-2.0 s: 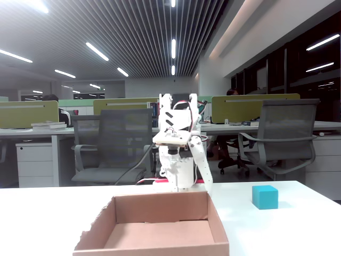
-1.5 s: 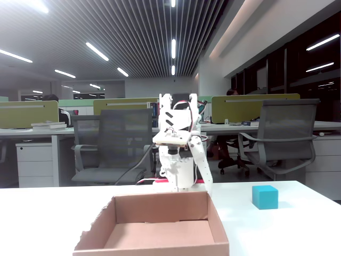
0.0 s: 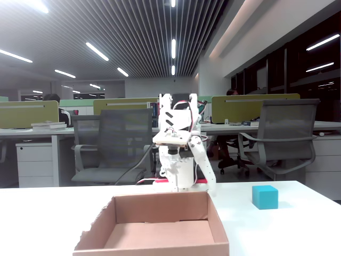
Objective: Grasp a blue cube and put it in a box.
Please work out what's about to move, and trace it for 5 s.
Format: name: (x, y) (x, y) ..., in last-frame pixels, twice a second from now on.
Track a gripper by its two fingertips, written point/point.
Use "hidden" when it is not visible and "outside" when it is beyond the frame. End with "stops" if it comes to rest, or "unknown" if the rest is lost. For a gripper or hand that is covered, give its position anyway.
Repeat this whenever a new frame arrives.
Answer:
blue cube: (265, 197) (265, 197) (265, 197) (265, 197) (265, 197) (265, 197) (265, 197) (265, 197) (265, 197) (266, 197) (267, 185)
white robot gripper: (176, 195)/(214, 194) (179, 191)/(214, 189) (208, 143)/(243, 138) (231, 147)/(267, 138) (230, 174)/(269, 168) (241, 189)/(280, 182) (247, 193)/(279, 188) (252, 198)/(279, 195) (255, 199)/(279, 197) (256, 199)/(280, 197) (256, 187)/(281, 185)

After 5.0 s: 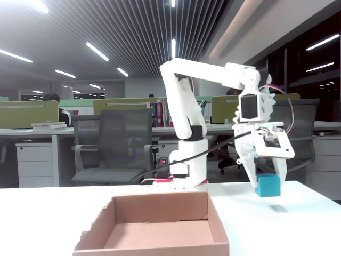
blue cube: (267, 185) (266, 156) (226, 152) (192, 174) (176, 209) (172, 227) (170, 230) stops
white robot gripper: (256, 187)/(281, 185) (253, 159)/(281, 156) (211, 153)/(240, 154) (180, 172)/(204, 178) (165, 204)/(187, 216) (159, 220)/(183, 236) (158, 217)/(185, 231) (157, 209)/(190, 218) (157, 191)/(193, 195) (156, 167)/(191, 166) (148, 168)/(182, 167)

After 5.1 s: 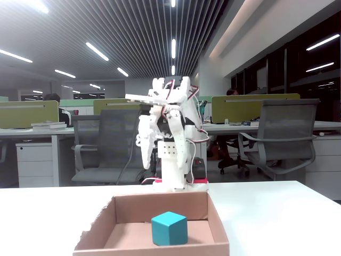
white robot gripper: (147, 169)/(181, 167) (140, 193)/(175, 195) (144, 194)/(177, 195) (149, 193)/(181, 195) (152, 192)/(183, 195) (156, 192)/(187, 194) (158, 191)/(190, 193) stops

